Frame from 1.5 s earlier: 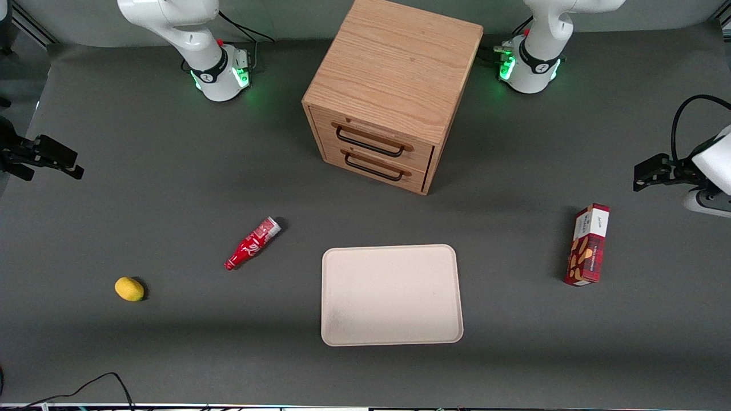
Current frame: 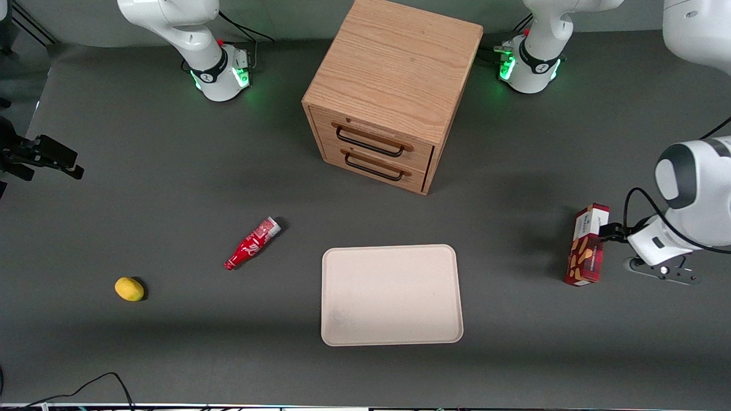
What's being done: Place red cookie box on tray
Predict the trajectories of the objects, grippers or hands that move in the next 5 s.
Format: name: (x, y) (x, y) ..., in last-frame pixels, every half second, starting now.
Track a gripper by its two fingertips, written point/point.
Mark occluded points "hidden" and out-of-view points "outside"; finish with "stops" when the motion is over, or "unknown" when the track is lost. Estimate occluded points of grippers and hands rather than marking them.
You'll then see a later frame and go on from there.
red cookie box: (587, 244) (587, 244) (587, 244) (587, 244) (593, 238) (609, 221) (630, 199) (588, 198) (498, 237) (451, 276) (443, 286)
gripper: (604, 238)/(642, 247) (582, 240)/(616, 248) (573, 240)/(606, 249) (574, 241)/(602, 249) (581, 245)/(592, 248) (593, 230)/(605, 234) (629, 194)/(643, 199) (584, 198)/(598, 202) (485, 240)/(498, 241) (440, 280)/(452, 280) (438, 290)/(449, 290)

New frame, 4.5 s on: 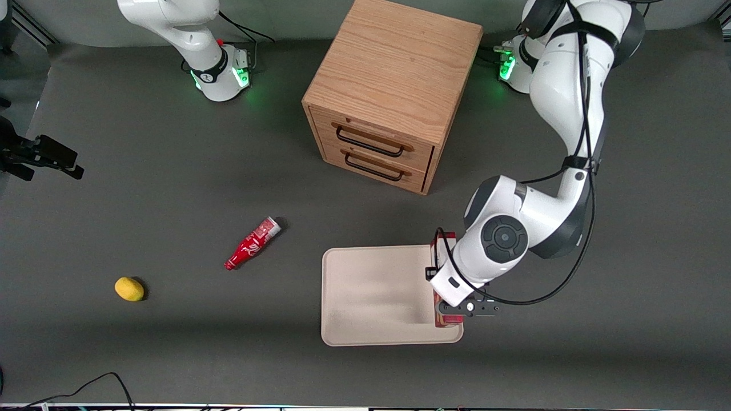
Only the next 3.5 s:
gripper: (440, 282)/(452, 282) (437, 290)/(448, 290) (431, 288)/(442, 289) (423, 286)/(451, 287) (439, 270)/(476, 271) (488, 252)/(529, 257) (544, 221)/(587, 226) (581, 206)/(624, 212)

